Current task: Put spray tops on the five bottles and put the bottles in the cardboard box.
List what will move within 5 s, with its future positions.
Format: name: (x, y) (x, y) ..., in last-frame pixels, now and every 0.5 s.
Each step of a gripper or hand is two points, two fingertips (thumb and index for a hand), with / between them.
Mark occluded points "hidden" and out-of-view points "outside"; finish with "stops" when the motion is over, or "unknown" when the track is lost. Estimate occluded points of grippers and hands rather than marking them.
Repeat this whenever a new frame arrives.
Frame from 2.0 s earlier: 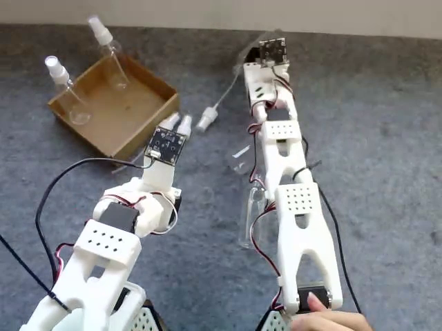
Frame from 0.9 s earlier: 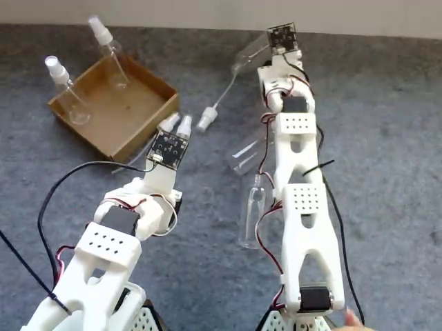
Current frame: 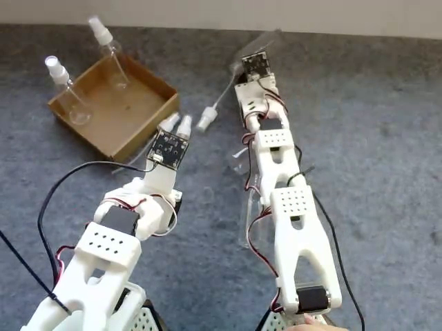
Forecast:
right gripper: (244, 72)/(255, 70) (246, 70)/(257, 67) (248, 63)/(259, 62) (241, 77)/(253, 75) (229, 84)/(243, 82) (228, 94)/(241, 91) (226, 104)/(240, 101) (223, 112)/(237, 108) (217, 116)/(231, 112) (211, 120)/(225, 115) (218, 120)/(230, 116)
human hand: (306, 315)/(287, 330) (323, 302)/(288, 324) (316, 317)/(295, 329) outside outside outside outside outside outside outside outside

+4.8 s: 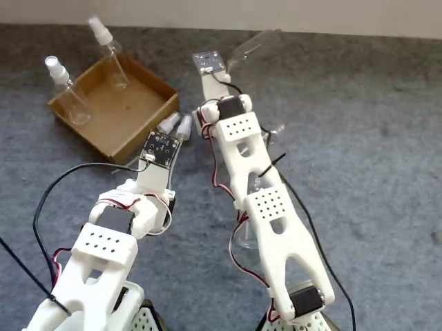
white spray top with tube: hidden hidden (265, 91) (308, 77) (317, 78) (316, 77) (307, 76) (312, 76) (319, 77) (313, 83) (309, 91)
clear plastic bottle: (256, 49) (263, 49) (268, 49) stops
right gripper: (208, 122)/(222, 117) (233, 117)/(244, 115) (263, 110)/(271, 109) (304, 93)/(312, 94) (315, 94)/(323, 93) (315, 94)/(324, 92) (309, 93)/(317, 90) (315, 93)/(322, 90) (321, 94)/(328, 91) (317, 99)/(324, 95) (313, 108)/(320, 104)

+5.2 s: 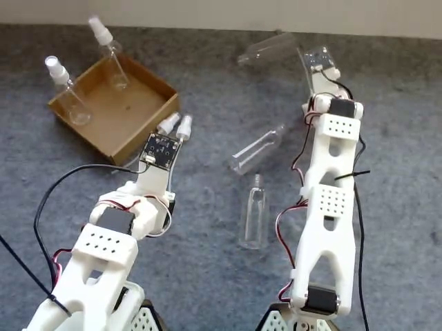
white spray top with tube: (311, 93) (307, 96) (311, 88) (309, 80) (290, 77) (283, 64) (289, 61) (288, 62) (243, 73) (221, 102) (215, 133)
left gripper: (159, 190)/(166, 192) (159, 190)/(166, 192) (159, 190)/(166, 192) (159, 190)/(166, 192) (159, 190)/(166, 192) (159, 190)/(166, 192) (159, 190)/(166, 192) (157, 189)/(164, 191) (147, 184)/(154, 186) (144, 179)/(150, 180) (142, 175)/(148, 175)
right gripper: (311, 112)/(320, 109) (308, 114)/(316, 113) (310, 106)/(318, 105) (308, 96)/(317, 94) (294, 94)/(301, 91) (292, 81)/(299, 75) (294, 83)/(302, 79) (286, 88)/(295, 88) (242, 100)/(251, 99) (221, 128)/(231, 125) (222, 139)/(236, 136)

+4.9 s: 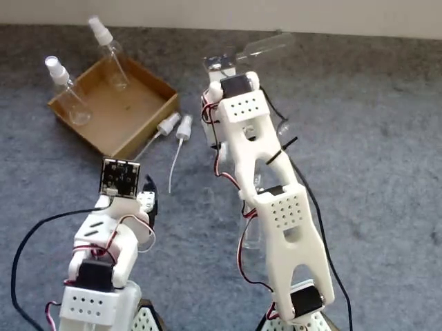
white spray top with tube: (218, 132) (207, 137) (203, 139) stops
left gripper: (142, 175)/(148, 175) (142, 177)/(147, 177) (141, 180)/(146, 180) (133, 186)/(138, 186) (127, 197)/(132, 198) (129, 215)/(135, 216) (128, 225)/(134, 226) stops
right gripper: (216, 148)/(230, 144) (246, 104)/(258, 102) (284, 125)/(293, 124) (310, 186)/(318, 185) (316, 219)/(322, 218) (306, 215)/(312, 215) (302, 228)/(308, 229) (300, 236)/(307, 238) (303, 235)/(310, 237) stops

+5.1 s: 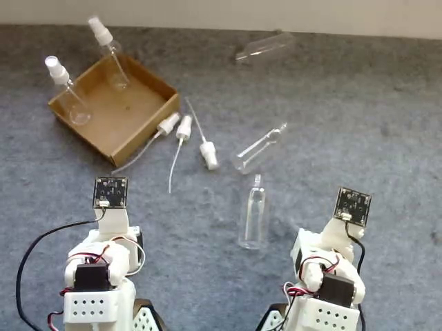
clear plastic bottle: (267, 48) (267, 48) (267, 48) (246, 100) (234, 120) (232, 113) stops

